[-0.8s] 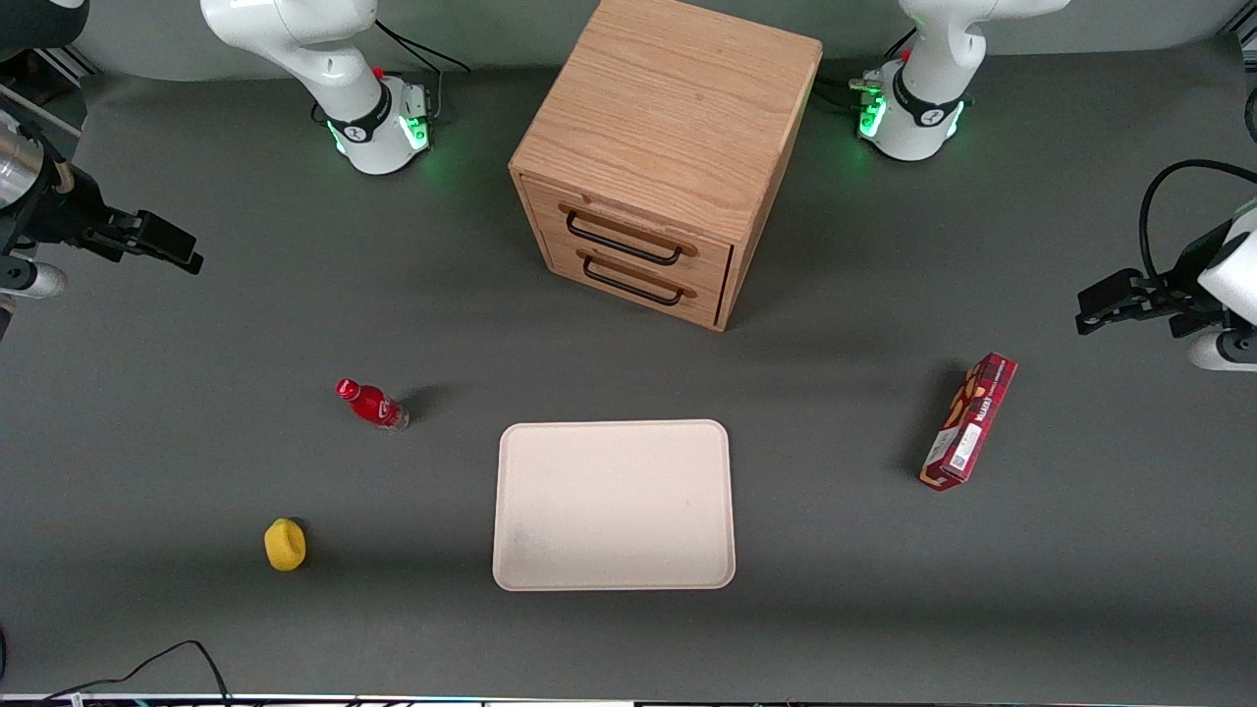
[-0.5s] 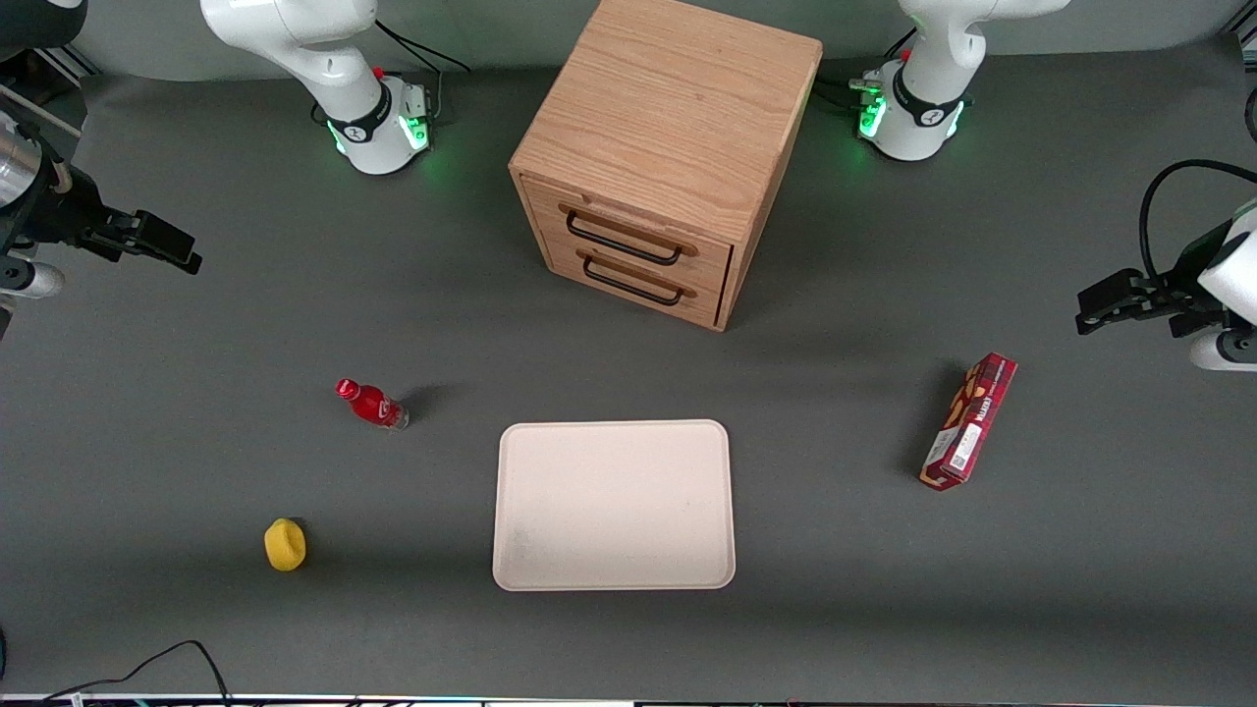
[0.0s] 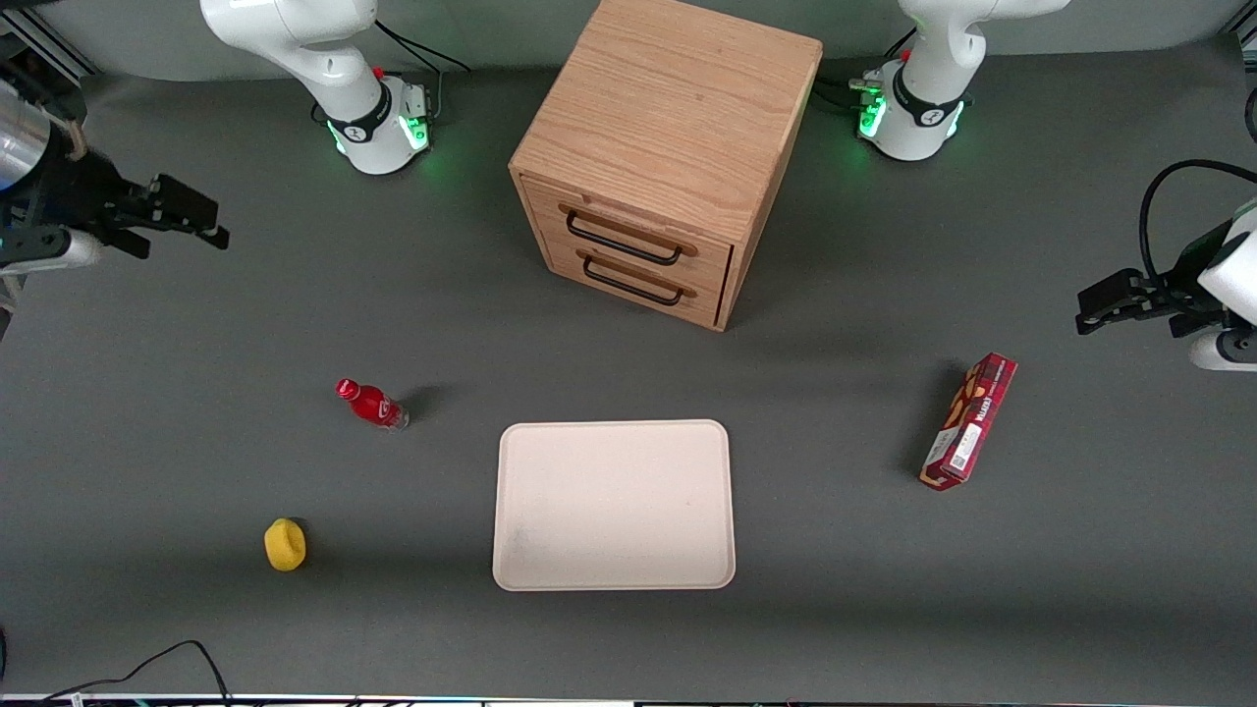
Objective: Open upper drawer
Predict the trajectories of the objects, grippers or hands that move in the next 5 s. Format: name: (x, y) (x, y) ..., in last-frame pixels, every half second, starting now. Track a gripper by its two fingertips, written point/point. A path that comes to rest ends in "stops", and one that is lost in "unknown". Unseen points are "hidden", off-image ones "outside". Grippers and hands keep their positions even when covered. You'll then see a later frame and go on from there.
wooden upper drawer with black handle: (656, 161) (656, 161) (656, 161) (656, 161) (656, 161) (654, 166) (643, 191) (625, 233) (610, 270) (595, 306) (593, 310)
gripper: (151, 251)/(224, 243) (368, 246)/(423, 196) (529, 274)/(561, 217) (587, 285)/(615, 230) (600, 287)/(628, 234) (603, 296)/(630, 244) (591, 332)/(620, 281) (573, 370)/(605, 321) (545, 411)/(580, 364) (513, 444)/(551, 399) (456, 457)/(503, 403)

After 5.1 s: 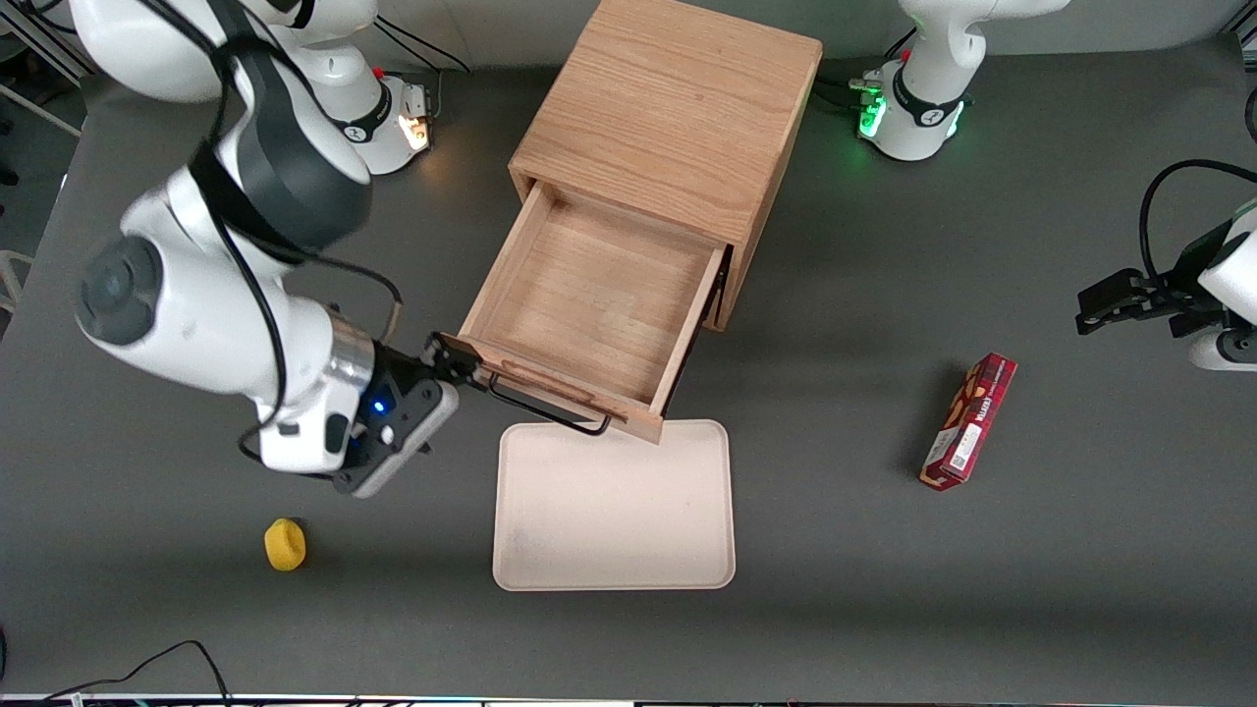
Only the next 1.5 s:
gripper: (429, 444)/(482, 389) (269, 286)/(349, 251) (155, 243)/(229, 236) (150, 252)/(219, 260)

